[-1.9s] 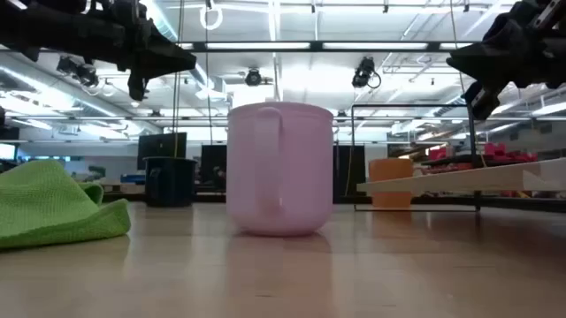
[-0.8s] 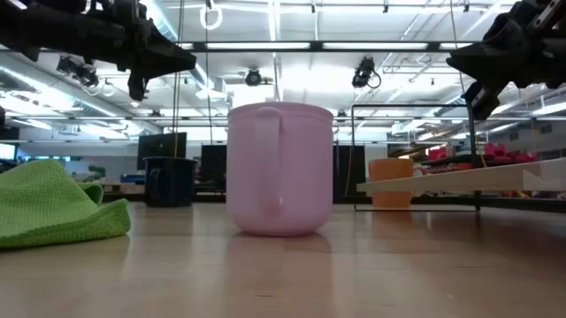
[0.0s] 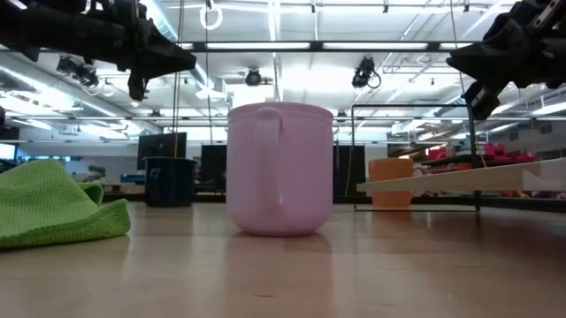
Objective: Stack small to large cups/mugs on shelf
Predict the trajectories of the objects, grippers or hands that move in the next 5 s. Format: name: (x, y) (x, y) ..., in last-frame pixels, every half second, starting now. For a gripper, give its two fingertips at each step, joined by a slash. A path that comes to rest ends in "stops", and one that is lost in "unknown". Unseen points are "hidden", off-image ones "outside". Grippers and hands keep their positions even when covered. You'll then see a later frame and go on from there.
robot's left gripper: (196, 65)/(196, 61) (196, 65)/(196, 61) (196, 65)/(196, 61) (196, 65)/(196, 61) (196, 65)/(196, 60) (196, 63)/(197, 58) (198, 44)/(198, 39) (198, 44)/(199, 39) (201, 44)/(200, 39) (201, 45)/(201, 40) (201, 49)/(201, 44)
robot's right gripper: (453, 50)/(450, 55) (453, 50)/(449, 55) (453, 50)/(450, 55) (453, 50)/(449, 55) (452, 49)/(450, 55) (454, 10)/(451, 17) outside outside outside (442, 17)/(445, 19) (420, 74)/(423, 75)

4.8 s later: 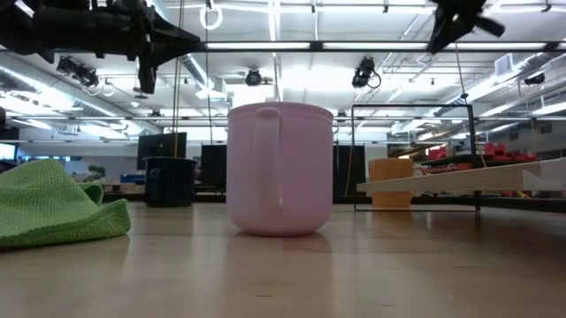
orange mug: (394, 185) (394, 185) (394, 185) (394, 185) (394, 185) (394, 185) (394, 185) (394, 185) (394, 185) (391, 180) (377, 159)
robot's left gripper: (201, 46)/(201, 41) (201, 49)/(201, 44) (200, 52)/(200, 47) (200, 56)/(200, 51) (200, 57)/(200, 52) stops
robot's right gripper: (429, 50)/(432, 51) (414, 102)/(418, 103) (414, 119)/(417, 120) (408, 128)/(412, 129) (405, 143)/(411, 144) (407, 149)/(415, 150) (406, 157)/(414, 158) (401, 157)/(409, 158) (407, 165)/(415, 166) (403, 164)/(411, 165) (402, 164)/(402, 164)

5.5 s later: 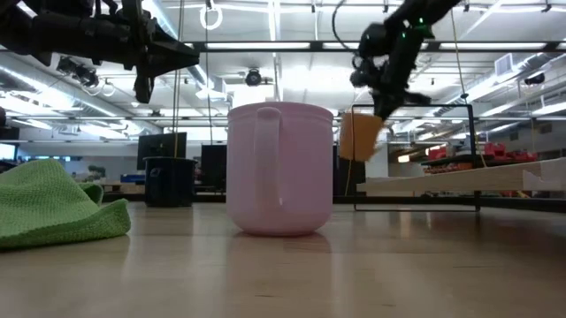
orange mug: (363, 138) (326, 95) (297, 102) (285, 129) hidden hidden hidden hidden hidden hidden hidden
robot's left gripper: (200, 61)/(200, 56) (200, 61)/(200, 56) (200, 61)/(200, 56) (200, 61)/(200, 56) (200, 61)/(200, 56) (199, 63)/(200, 59) (199, 64)/(200, 59) (199, 64)/(200, 59) (200, 52)/(200, 47) (184, 35)/(181, 28) (207, 49)/(206, 43)
robot's right gripper: (375, 118)/(376, 118) (339, 80)/(339, 80) (301, 83)/(302, 84) (295, 122)/(295, 123) (299, 144)/(299, 144) (305, 147)/(306, 147) (305, 154)/(306, 154) (303, 153)/(308, 154) (302, 115)/(309, 118) (324, 43)/(331, 49) (383, 28)/(388, 32)

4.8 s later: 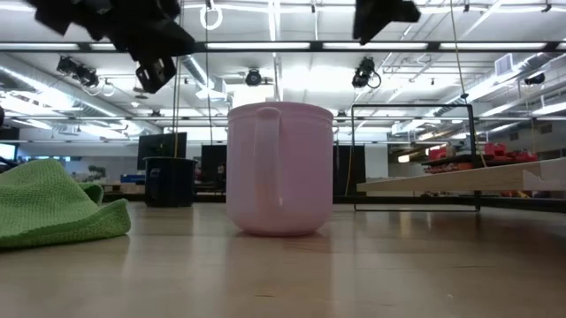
pink mug: (279, 169) (279, 169) (279, 169) (276, 169) (269, 170) (264, 169) (260, 167) (256, 169) (253, 172) (253, 172) (259, 172)
robot's left gripper: (195, 52)/(193, 46) (239, 53)/(239, 46) (267, 106)/(269, 100) (255, 130)/(257, 126) (263, 134)/(266, 130) (271, 117)/(274, 114) (250, 138)/(252, 135) (246, 160)/(248, 159) (281, 121)/(283, 118) (246, 129)/(251, 124) (230, 145)/(238, 141)
robot's right gripper: (359, 33)/(365, 38) (429, 34)/(434, 38) (482, 28)/(484, 35) (485, 38)/(487, 46) (482, 36)/(484, 44) (482, 36)/(484, 44) (481, 34)/(482, 43) stops

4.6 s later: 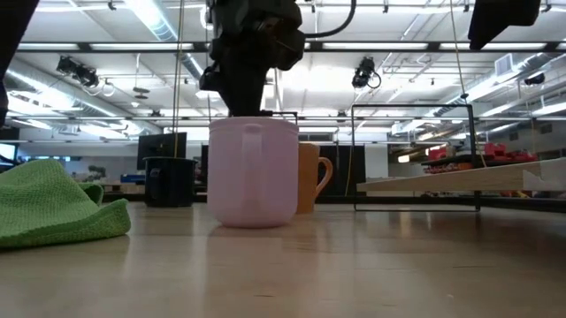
pink mug: (253, 172) (260, 172) (267, 171) (282, 171) (302, 171) (315, 172) (305, 176) (312, 175) (333, 175) stops
robot's left gripper: (245, 129)/(252, 125) (233, 147)/(241, 143) (246, 146)/(250, 145) (260, 144)/(261, 144) (272, 146)/(272, 146) (274, 145)/(275, 145) (263, 145)/(264, 145) (265, 144)/(271, 143) (285, 139)/(292, 137) (281, 134)/(292, 130) (253, 107)/(263, 103)
robot's right gripper: (478, 31)/(480, 40) (478, 31)/(480, 40) (478, 31)/(480, 40) (489, 41)/(490, 48) (541, 52)/(541, 59) (558, 77)/(559, 86) (549, 68)/(551, 78) (549, 67)/(551, 77) (549, 66)/(550, 77) (548, 64)/(550, 75) (498, 22)/(501, 36)

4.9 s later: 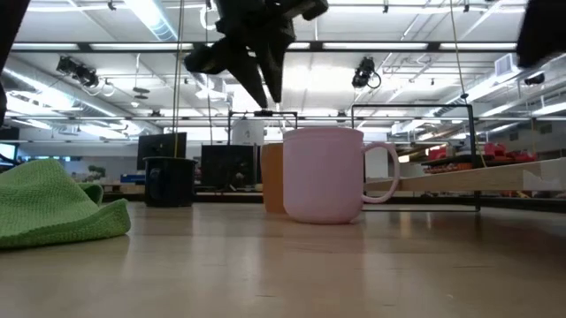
pink mug: (333, 175) (333, 175) (333, 175) (333, 175) (333, 175) (333, 175) (333, 175) (331, 172) (320, 160) (336, 97) (394, 57)
robot's left gripper: (264, 108)/(276, 103) (199, 104)/(206, 105) (180, 64)/(183, 64) (156, 84)/(158, 83) (140, 121)/(144, 120) (140, 138)/(145, 137) (143, 138)/(148, 136) stops
robot's right gripper: (523, 44)/(526, 56) (400, 6)/(405, 17) (380, 28)/(386, 37) (364, 42)/(370, 50) (346, 92)/(353, 99) (349, 121)/(357, 128) (343, 136)/(351, 142) (340, 147)/(348, 152) (335, 150)/(336, 151) (326, 72)/(326, 72) (381, 40)/(381, 40)

